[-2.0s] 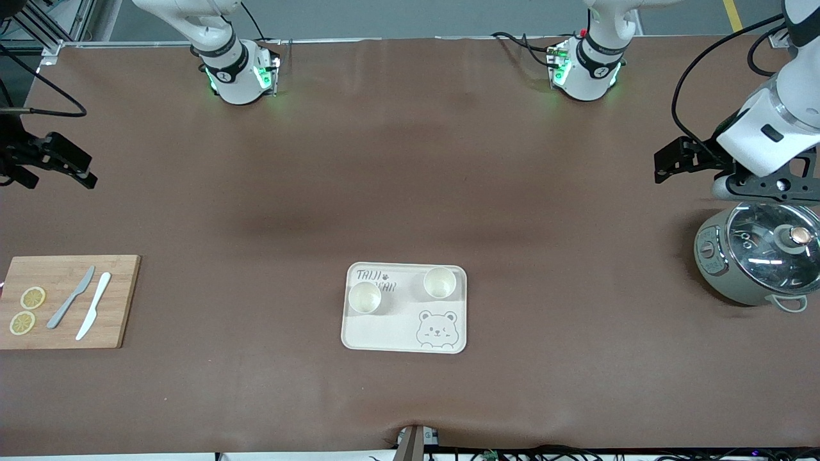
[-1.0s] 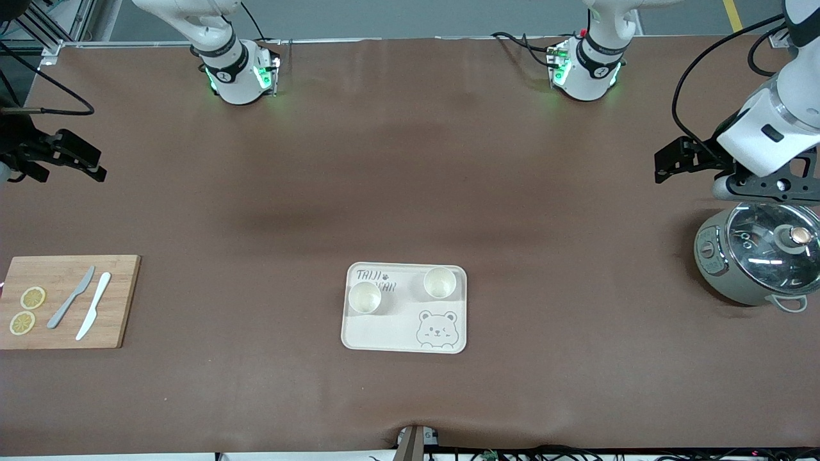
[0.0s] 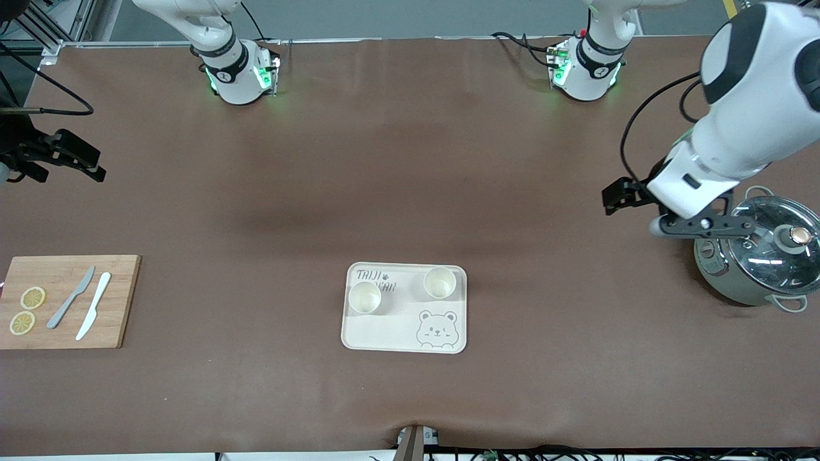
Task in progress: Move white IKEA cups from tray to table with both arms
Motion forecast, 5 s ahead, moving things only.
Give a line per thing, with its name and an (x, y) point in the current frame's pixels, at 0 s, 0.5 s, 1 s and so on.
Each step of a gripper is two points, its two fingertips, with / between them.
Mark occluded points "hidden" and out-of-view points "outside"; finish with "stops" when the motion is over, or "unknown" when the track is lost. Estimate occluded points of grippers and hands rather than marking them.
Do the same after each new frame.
robot's left gripper: (608, 211)/(657, 212) (537, 233)/(583, 231) (499, 263)/(542, 264) (476, 275)/(517, 278) (453, 275)/(492, 279) (444, 272)/(482, 274) (440, 274)/(475, 274) (443, 279)/(478, 279) (438, 284)/(473, 285) stops

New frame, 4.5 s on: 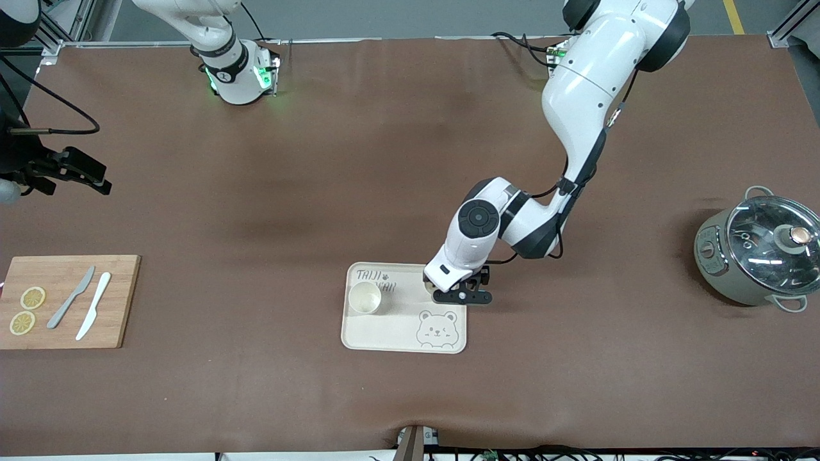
white cup: (439, 283) (439, 283) (439, 283) (440, 283) (465, 272) (504, 261) (543, 251) (575, 239) (604, 226) (626, 218) (624, 213)
robot's left gripper: (434, 284)/(469, 285) (435, 284)/(466, 285) (447, 286)/(453, 286) (450, 289)/(451, 289) (471, 280)/(472, 281) (522, 268)/(523, 268) (553, 258)/(554, 259) (585, 247)/(586, 248) (613, 235)/(615, 236) (638, 227)/(639, 228) (633, 223)/(634, 223)
robot's right gripper: (56, 191)/(108, 190) (57, 191)/(108, 190) (58, 192)/(109, 191) (58, 192)/(109, 192) (58, 192)/(109, 192) (58, 192)/(109, 192) (74, 195)/(122, 198) (187, 211)/(227, 226) (265, 244)/(298, 265) (305, 264)/(335, 287) (312, 275)/(340, 298)

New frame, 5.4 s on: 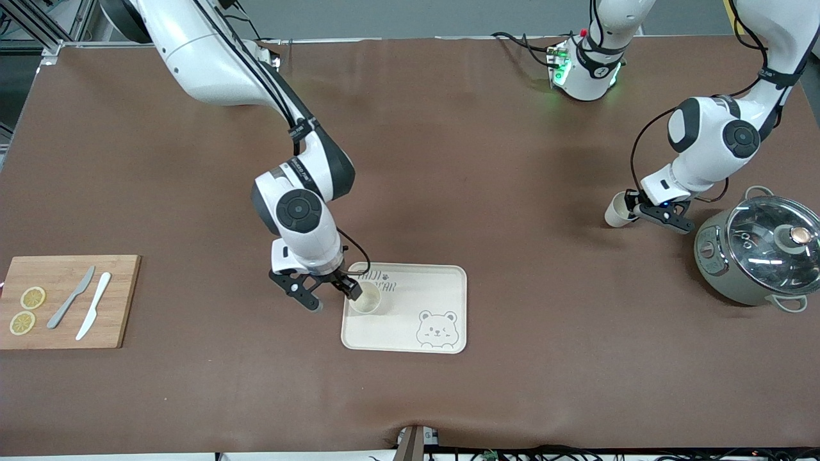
white cup: (364, 297) (364, 297) (364, 297) (364, 297) (364, 297) (365, 294) (365, 292) (364, 291) (339, 272) (242, 240) (142, 226)
robot's left gripper: (631, 218)/(632, 219) (630, 216)/(631, 217) (627, 216)/(628, 216) (625, 218)/(626, 218) (619, 218)/(629, 223) (613, 214)/(639, 226) (617, 213)/(646, 226) (624, 206)/(657, 220) (629, 202)/(664, 216) (667, 194)/(710, 207) (653, 197)/(699, 207)
robot's right gripper: (321, 273)/(350, 295) (329, 271)/(358, 291) (337, 273)/(365, 293) (341, 275)/(369, 294) (342, 276)/(369, 294) (349, 283)/(363, 292) (356, 288)/(357, 289) (356, 288)/(357, 289) (334, 265)/(336, 265) (230, 236)/(232, 237) (121, 226)/(123, 226)

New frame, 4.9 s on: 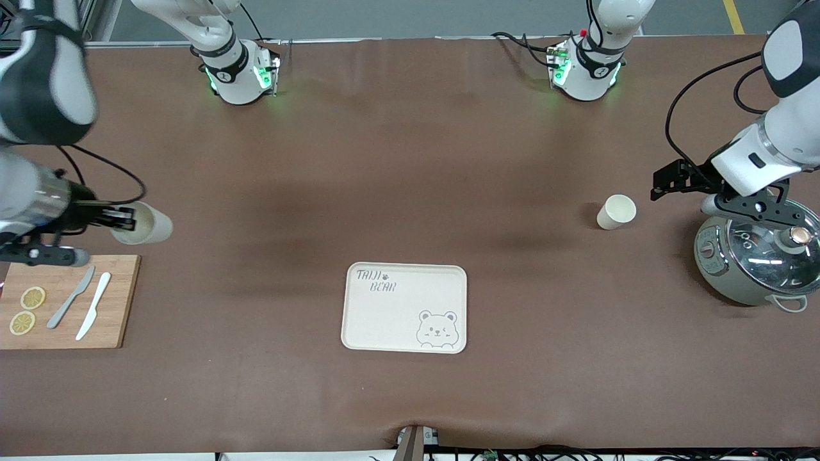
white cup: (142, 224) (141, 236) (161, 252) (180, 268) (199, 283) stops
robot's left gripper: (653, 197)/(699, 207) (653, 190)/(700, 199) (668, 191)/(715, 199) (667, 193)/(716, 199) (651, 176)/(702, 182) (653, 169)/(705, 175) (658, 172)/(711, 177) (653, 173)/(706, 179) (654, 173)/(706, 180) (661, 176)/(715, 181) (665, 177)/(719, 182)
robot's right gripper: (129, 225)/(131, 225) (131, 238)/(132, 238) (154, 256)/(155, 256) (173, 276)/(174, 276) (189, 285)/(191, 285) (192, 288)/(194, 288) (192, 287)/(196, 288) (178, 286)/(204, 287) (159, 272)/(192, 274) (102, 217)/(144, 216) (72, 182)/(122, 180)

